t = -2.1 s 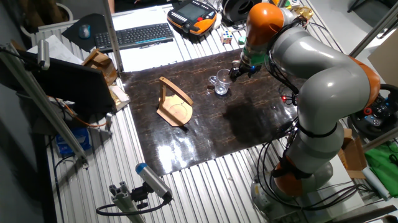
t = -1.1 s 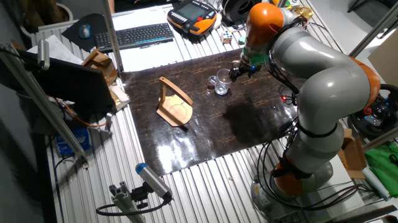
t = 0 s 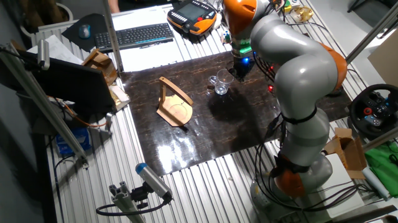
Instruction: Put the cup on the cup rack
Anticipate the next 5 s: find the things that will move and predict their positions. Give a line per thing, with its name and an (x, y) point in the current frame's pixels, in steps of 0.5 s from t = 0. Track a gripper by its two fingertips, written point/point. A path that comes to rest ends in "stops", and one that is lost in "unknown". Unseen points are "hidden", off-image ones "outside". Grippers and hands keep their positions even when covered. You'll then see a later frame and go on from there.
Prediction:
gripper: (239, 80)/(241, 80) (240, 80)/(240, 80) (240, 80)/(240, 80) (240, 80)/(240, 80) (240, 80)/(240, 80) (240, 80)/(240, 80) (231, 77)/(236, 76) (221, 75)/(226, 74) (216, 79)/(221, 78) stops

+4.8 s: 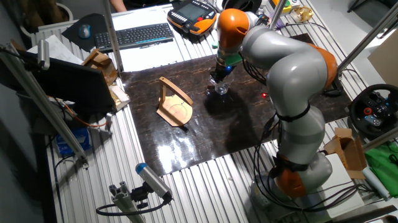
clear glass cup: (222, 82) (222, 83) (219, 88) (218, 92) (218, 93) (218, 93) (217, 96) (210, 102) (203, 106) stops
gripper: (216, 81)/(220, 80) (218, 80)/(219, 80) (217, 83)/(218, 83) (214, 87)/(214, 87) (214, 89)/(215, 89) (214, 89)/(215, 89) (213, 90)/(213, 90) (206, 98)/(207, 98) (198, 101)/(199, 101) stops

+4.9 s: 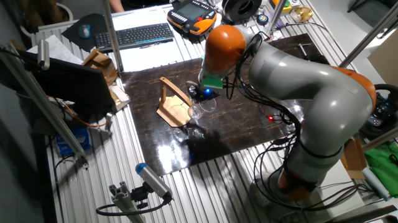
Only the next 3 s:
clear glass cup: (201, 108) (200, 109) (200, 110) (199, 110) (197, 111) (193, 109) (192, 107)

